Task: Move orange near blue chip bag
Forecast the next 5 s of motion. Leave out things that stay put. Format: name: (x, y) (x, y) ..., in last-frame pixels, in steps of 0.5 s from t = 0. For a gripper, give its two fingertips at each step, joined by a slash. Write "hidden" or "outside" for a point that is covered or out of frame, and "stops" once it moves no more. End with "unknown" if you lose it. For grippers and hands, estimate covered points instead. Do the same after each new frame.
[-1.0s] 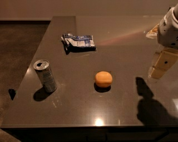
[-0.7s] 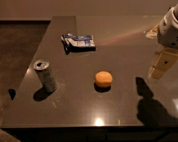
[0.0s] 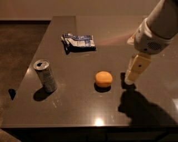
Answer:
orange: (103, 79) (103, 79) (103, 79) (103, 79) (103, 80) (103, 77) (102, 69) (97, 60) (93, 54) (92, 51) (91, 49)
robot gripper: (128, 83)/(128, 71) (113, 87)/(113, 71) (104, 93)/(106, 73) (103, 97)/(105, 73) (101, 95)/(103, 75) (99, 88)/(100, 73) (97, 78)/(98, 65) (92, 68)/(95, 56) (88, 61)/(91, 50) (86, 57)/(90, 47) (85, 55)/(89, 46)

